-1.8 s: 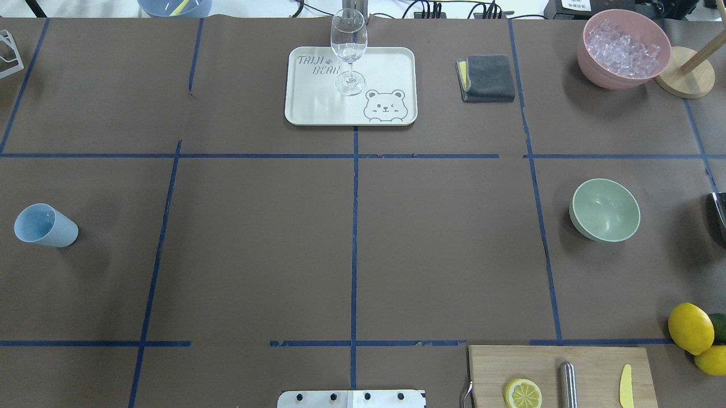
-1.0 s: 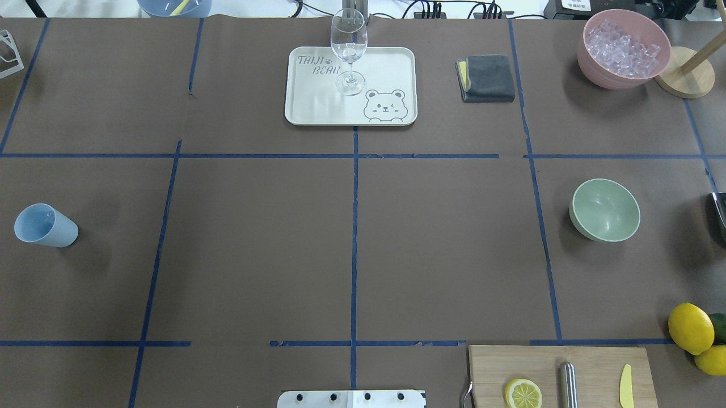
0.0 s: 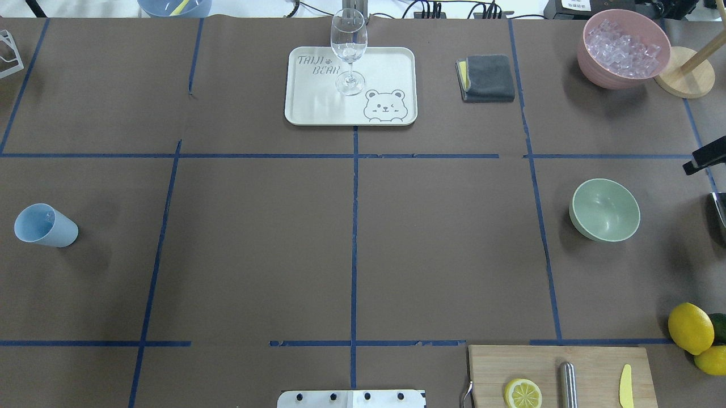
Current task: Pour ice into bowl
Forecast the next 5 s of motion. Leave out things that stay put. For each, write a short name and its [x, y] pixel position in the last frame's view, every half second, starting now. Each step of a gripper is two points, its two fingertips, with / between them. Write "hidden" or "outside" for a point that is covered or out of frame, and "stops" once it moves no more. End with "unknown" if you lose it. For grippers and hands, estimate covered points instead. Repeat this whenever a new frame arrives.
green bowl: [605, 211] [605, 211] [605, 211] [603, 212] [562, 213] [457, 212] [353, 212] [310, 219] [284, 227] stops
robot's right gripper: [676, 174]/[715, 170] [622, 196]/[659, 198] [614, 209]/[653, 211] [619, 218]/[633, 218] [604, 209]/[606, 209] [495, 212]/[497, 213] [366, 228]/[368, 229] [316, 236]/[318, 237] [309, 236]/[319, 241] [349, 203]/[387, 225] [509, 200]/[551, 210]

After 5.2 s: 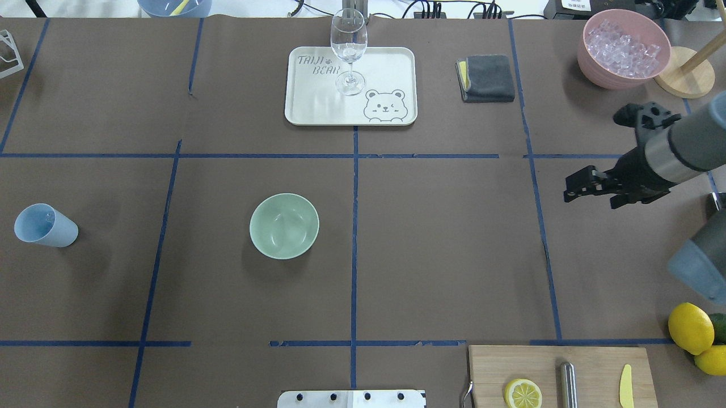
robot's left gripper: outside outside outside outside/[8, 225] outside/[28, 235] outside/[31, 241] [5, 236]/[52, 241] [11, 236]/[59, 241] [35, 240]/[81, 244] [27, 235]/[73, 239] [29, 230]/[74, 233]
robot's right gripper: [562, 198]/[605, 204] [622, 197]/[665, 199] [625, 197]/[668, 199] [625, 197]/[668, 199] [624, 197]/[667, 199] [625, 197]/[668, 199] [625, 197]/[667, 198] [625, 197]/[667, 199] [627, 195]/[669, 198] stops

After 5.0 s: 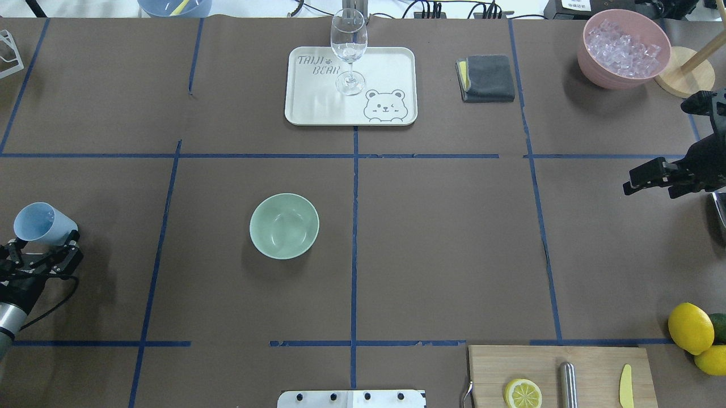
light blue cup: [44, 224] [44, 224] [45, 223] [46, 220] [56, 210] [99, 193] [134, 185] [168, 197] [213, 209] [224, 214] [236, 218]
small batch of ice cubes: hidden hidden hidden hidden hidden hidden [144, 189] [173, 199] [209, 211] hidden hidden
robot's left gripper: [30, 230]/[75, 232] [33, 226]/[78, 227] [44, 221]/[87, 222] [48, 217]/[79, 217] [60, 206]/[91, 208] [104, 187]/[136, 194] [142, 176]/[174, 183] [166, 186]/[199, 198] [207, 192]/[237, 208] [215, 189]/[236, 209] [226, 190]/[237, 211]

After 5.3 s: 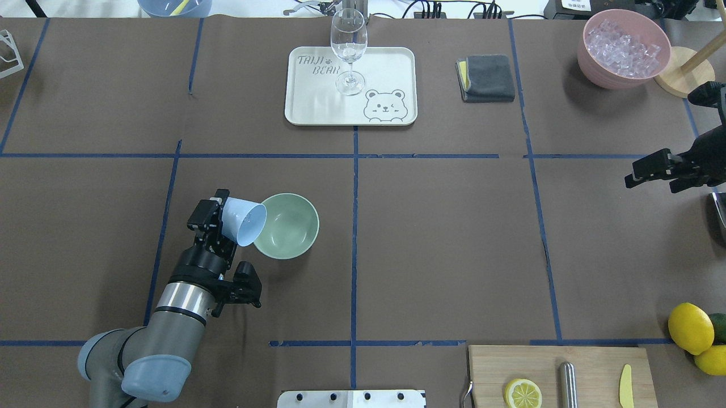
light blue cup: [243, 221] [244, 215] [242, 211] [239, 208] [235, 204] [215, 202] [194, 201] [142, 208] [84, 217] [67, 221] [55, 226]
robot's left gripper: [240, 188]/[241, 209] [248, 182]/[238, 199] [243, 179]/[230, 194] [238, 171]/[230, 187] [214, 172]/[232, 193] [198, 176]/[231, 193] [195, 184]/[229, 196] [156, 196]/[189, 209] [89, 205]/[124, 217] [43, 212]/[79, 221] [43, 217]/[75, 221]
robot's right gripper: [628, 182]/[670, 187] [627, 182]/[670, 186] [628, 183]/[670, 188] [628, 183]/[670, 188] [630, 176]/[671, 181] [629, 166]/[671, 170] [628, 159]/[669, 164] [628, 157]/[670, 162] stops

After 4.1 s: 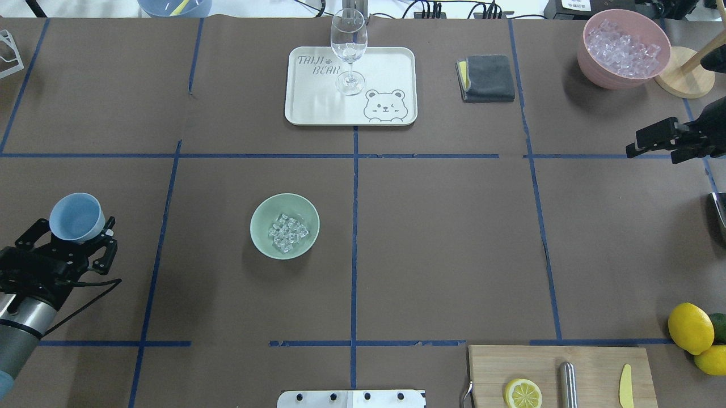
light blue cup: [77, 218] [65, 222] [54, 226] [42, 231] [45, 230] [50, 216] [53, 214] [60, 212] stops
robot's left gripper: [81, 206]/[116, 217] [41, 213]/[76, 221] [44, 219]/[75, 223] [51, 227]/[80, 230] [55, 225]/[84, 228] [60, 213]/[89, 215] [62, 211]/[91, 213] [68, 210]/[97, 211] [71, 211]/[100, 212] [65, 211]/[107, 216] [54, 209]/[97, 214]

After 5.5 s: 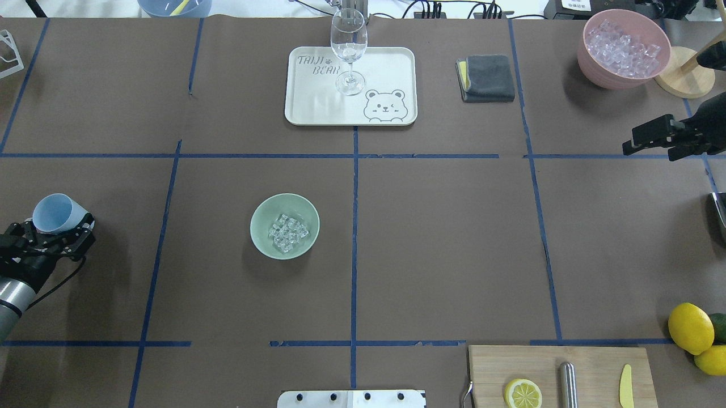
robot's left gripper: [49, 212]/[92, 216] [54, 214]/[96, 219] [55, 218]/[97, 223] [51, 227]/[92, 232] [49, 238]/[90, 243] [27, 242]/[68, 248] outside/[17, 252] outside/[5, 248] outside outside outside
robot's right gripper: [626, 151]/[668, 155] [626, 151]/[668, 156] [626, 151]/[668, 156] [626, 150]/[668, 155] [626, 150]/[668, 155] [627, 151]/[669, 156] [627, 152]/[670, 157] [625, 150]/[667, 155] [592, 140]/[633, 148] [492, 149]/[534, 164] [375, 186]/[417, 204]

